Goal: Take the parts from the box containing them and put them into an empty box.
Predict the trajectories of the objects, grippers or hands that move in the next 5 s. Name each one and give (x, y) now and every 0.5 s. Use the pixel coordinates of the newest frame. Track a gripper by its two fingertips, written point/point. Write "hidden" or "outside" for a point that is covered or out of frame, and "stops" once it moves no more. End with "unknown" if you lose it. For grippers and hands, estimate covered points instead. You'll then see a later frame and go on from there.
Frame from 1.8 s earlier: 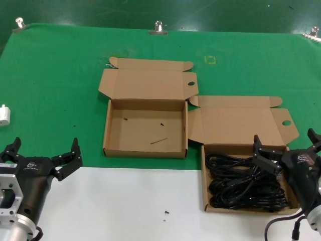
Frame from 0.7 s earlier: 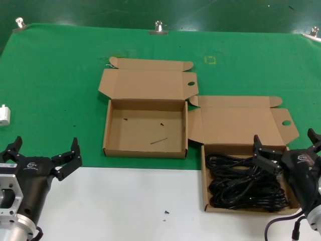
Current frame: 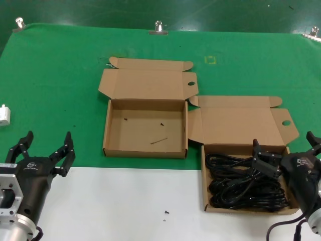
robot's left gripper: (34, 134)/(71, 135) (44, 132)/(63, 133) (51, 131)/(57, 132) stops
robot's right gripper: (254, 143)/(306, 135) (245, 141)/(293, 121) (240, 158)/(271, 116) (244, 184)/(251, 132) (272, 201)/(253, 152) (281, 198)/(253, 158) (272, 180)/(248, 142) (266, 183)/(245, 147) (261, 182)/(247, 157) (255, 174)/(249, 164) (252, 176)/(249, 169)

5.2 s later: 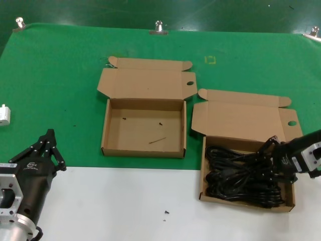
coiled black power cord: (247, 175) (234, 137) (243, 133) (232, 140) (202, 140) (179, 135) (160, 130) (153, 128) (155, 135) (154, 135) (142, 131)
robot's right gripper: (251, 175)/(248, 168) (236, 142)/(235, 134) (251, 139)/(251, 131) (238, 142)/(237, 135) (204, 141)/(203, 133) (180, 135)/(180, 127) (166, 133)/(165, 125) (163, 131)/(162, 123) (165, 140)/(164, 133) (166, 139)/(165, 132) (152, 137)/(152, 130)

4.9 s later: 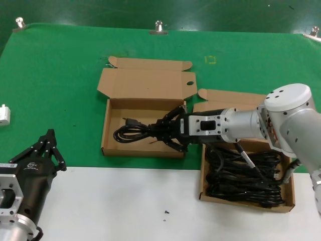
coiled black power cord: (143, 131) (137, 131) (141, 129) (140, 130) (151, 131) stops
cardboard box with several black cords: (247, 150) (247, 150) (247, 150) (247, 150) (247, 150) (247, 150) (247, 150) (247, 150) (247, 150) (246, 155) (245, 159)
robot's left gripper: (52, 131)/(56, 131) (52, 131)/(56, 131) (52, 131)/(56, 131) (52, 131)/(56, 131) (52, 131)/(56, 131) (52, 131)/(56, 131) (51, 131)/(56, 131) (44, 132)/(63, 133) (33, 135)/(72, 136) (26, 137)/(76, 139) (24, 138)/(78, 140)
robot's right gripper: (154, 137)/(154, 129) (149, 136)/(149, 129) (152, 135)/(152, 127) (152, 136)/(152, 125) (153, 140)/(153, 120) (154, 148)/(154, 111) (156, 151)/(156, 108) (156, 152)/(157, 107) (159, 149)/(168, 106) (171, 145)/(193, 108) (191, 142)/(224, 113)

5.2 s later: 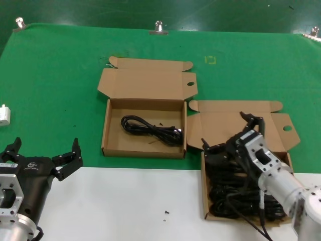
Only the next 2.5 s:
robot's right gripper: (202, 142)/(239, 116) (233, 140)/(279, 125) (258, 138)/(310, 132) stops

